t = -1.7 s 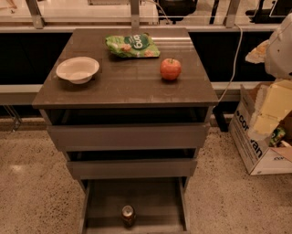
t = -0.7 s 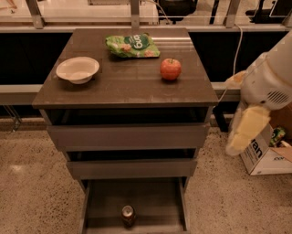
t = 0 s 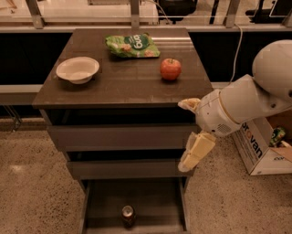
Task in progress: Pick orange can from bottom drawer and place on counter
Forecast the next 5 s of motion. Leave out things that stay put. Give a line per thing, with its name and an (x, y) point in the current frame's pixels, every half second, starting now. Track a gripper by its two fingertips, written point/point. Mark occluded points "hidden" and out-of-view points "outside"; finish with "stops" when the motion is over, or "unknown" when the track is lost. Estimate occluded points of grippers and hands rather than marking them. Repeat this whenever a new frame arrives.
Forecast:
robot gripper: (179, 104)/(182, 169) (166, 110)/(170, 175) (147, 128)/(150, 193) (130, 150)/(130, 213) (126, 162)/(123, 221) (123, 172)/(119, 227) (120, 180)/(117, 232) (123, 181)/(121, 232) (124, 184)/(122, 232) (124, 186)/(121, 232) (125, 188)/(121, 232)

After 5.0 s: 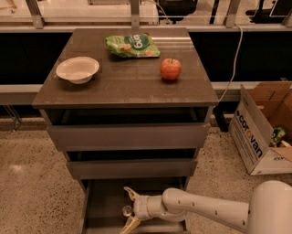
orange can: (129, 216) (129, 216) (128, 216) (128, 217) (127, 218) (127, 219) (127, 220) (129, 217) (132, 211) (136, 203) (143, 188)
robot gripper: (125, 188)/(121, 232) (125, 190)/(121, 232) (125, 195)/(122, 232) (125, 201)/(122, 232) (125, 207)/(123, 232) (124, 209)/(122, 231) (123, 212)/(121, 228) (124, 208)/(123, 224) (127, 201)/(126, 218) (130, 194)/(131, 212) (134, 179)/(138, 197)

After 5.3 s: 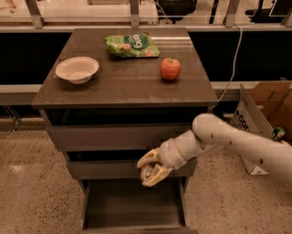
orange can: (147, 175) (156, 149) (160, 125) (152, 95) (149, 85) (142, 83) (130, 78) (128, 76) (126, 73) (123, 71) (122, 69)
robot gripper: (138, 166)/(144, 184) (145, 139)/(152, 158) (149, 114)/(156, 132) (139, 83)/(148, 101) (135, 72)/(145, 91) (129, 68)/(136, 86) (117, 60)/(122, 75) (116, 56)/(116, 70) (115, 53)/(113, 64) (113, 51)/(110, 61) (112, 50)/(109, 58)

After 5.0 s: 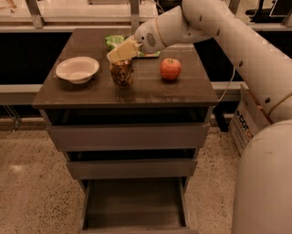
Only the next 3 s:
robot gripper: (112, 50)/(109, 58) (113, 50)/(110, 59) (113, 51)/(110, 60) (116, 49)/(110, 61) (122, 41)/(109, 64) (129, 33)/(112, 65) (136, 22)/(124, 64)

